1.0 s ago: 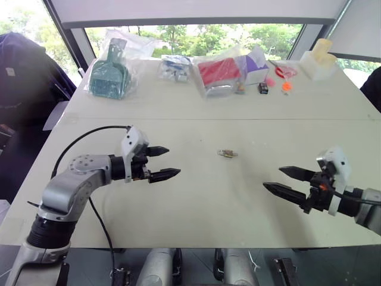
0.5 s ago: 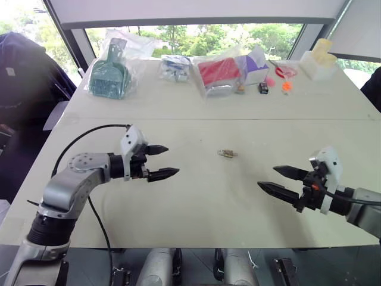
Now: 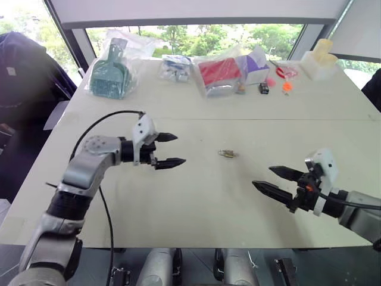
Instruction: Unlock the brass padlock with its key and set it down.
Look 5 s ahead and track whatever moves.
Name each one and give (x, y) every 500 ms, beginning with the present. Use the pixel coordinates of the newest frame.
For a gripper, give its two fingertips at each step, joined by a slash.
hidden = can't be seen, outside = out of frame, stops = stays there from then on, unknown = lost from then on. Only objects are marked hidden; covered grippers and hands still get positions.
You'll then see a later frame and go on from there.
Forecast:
brass padlock: (226, 154) (226, 154) (227, 154) (227, 155) (227, 159) (243, 128) (243, 126) (242, 125) (243, 120) (239, 130) (249, 136)
small silver key: (235, 154) (235, 154) (235, 155) (236, 155) (235, 159) (255, 126) (254, 125) (254, 123) (254, 117) (252, 130) (264, 138)
left gripper: (178, 138)/(186, 160) (214, 138)/(219, 159) (226, 146)/(230, 167) (230, 151)/(234, 172) (229, 155)/(232, 163) (248, 123)/(249, 135) (248, 120)/(249, 133) (248, 120)/(249, 131) (250, 113)/(250, 123) (247, 124)/(246, 135) (258, 131)/(254, 143)
right gripper: (252, 182)/(268, 168) (242, 182)/(265, 174) (249, 189)/(276, 186) (261, 191)/(292, 192) (258, 187)/(286, 189) (254, 133)/(256, 137) (252, 117)/(253, 123) (254, 118)/(254, 124) (254, 114)/(254, 120) (255, 114)/(257, 123) (248, 138)/(251, 143)

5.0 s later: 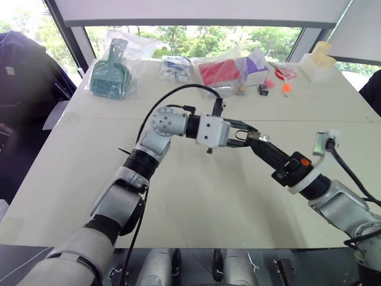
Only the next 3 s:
small silver key: (264, 138) (266, 140) (264, 140) (264, 140) (261, 141) (258, 143) (257, 144)
left gripper: (258, 131)/(254, 143) (261, 131)/(256, 147) (258, 119)/(252, 148) (246, 99)/(247, 132) (247, 100)/(249, 133) stops
right gripper: (248, 138)/(251, 143) (248, 136)/(251, 142) (246, 136)/(250, 142) (246, 136)/(249, 141) (243, 138)/(247, 143) (240, 139)/(244, 144) (239, 140)/(243, 145)

